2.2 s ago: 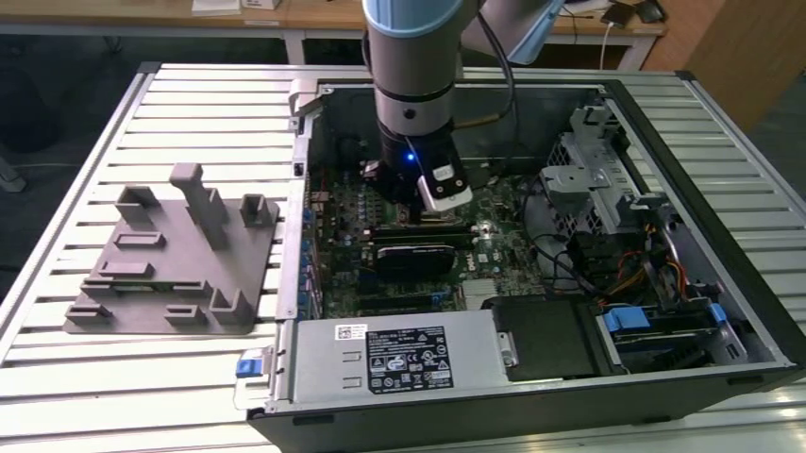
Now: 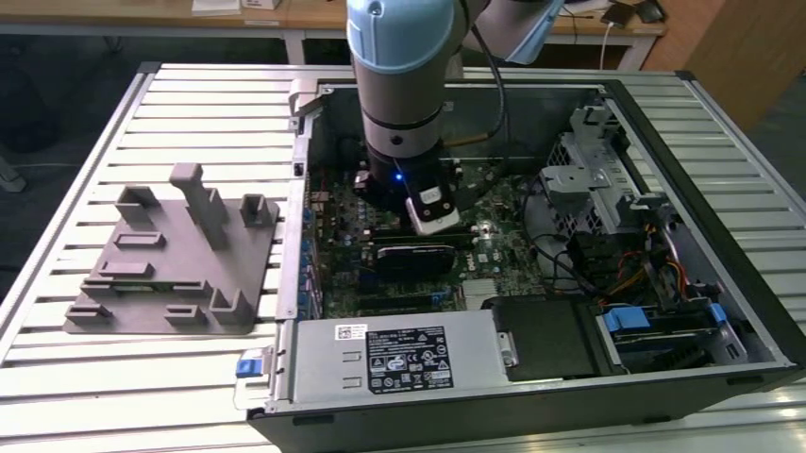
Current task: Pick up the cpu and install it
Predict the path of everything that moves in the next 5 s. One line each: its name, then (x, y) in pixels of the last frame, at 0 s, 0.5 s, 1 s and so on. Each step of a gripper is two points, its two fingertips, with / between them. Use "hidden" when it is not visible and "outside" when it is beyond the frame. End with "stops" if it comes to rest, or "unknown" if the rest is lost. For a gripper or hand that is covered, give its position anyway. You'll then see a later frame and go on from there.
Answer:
gripper: (405, 227)/(405, 227) (405, 227)/(404, 227) (403, 227)/(402, 227) (401, 226)/(400, 226) (398, 225)/(398, 224) (397, 224)/(397, 224) (397, 224)/(396, 224) (397, 221)/(397, 221) stops

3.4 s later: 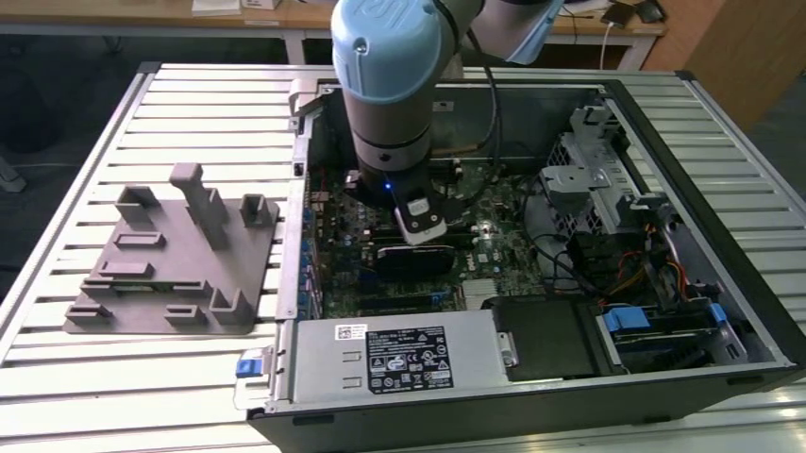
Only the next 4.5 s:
gripper: (397, 222)/(397, 222) (397, 217)/(397, 217) (398, 213)/(397, 213) (400, 215)/(399, 215) (406, 217)/(406, 217) (411, 215)/(411, 215) (414, 210)/(414, 210) (419, 208)/(418, 208) (424, 207)/(424, 207) (426, 204)/(426, 204)

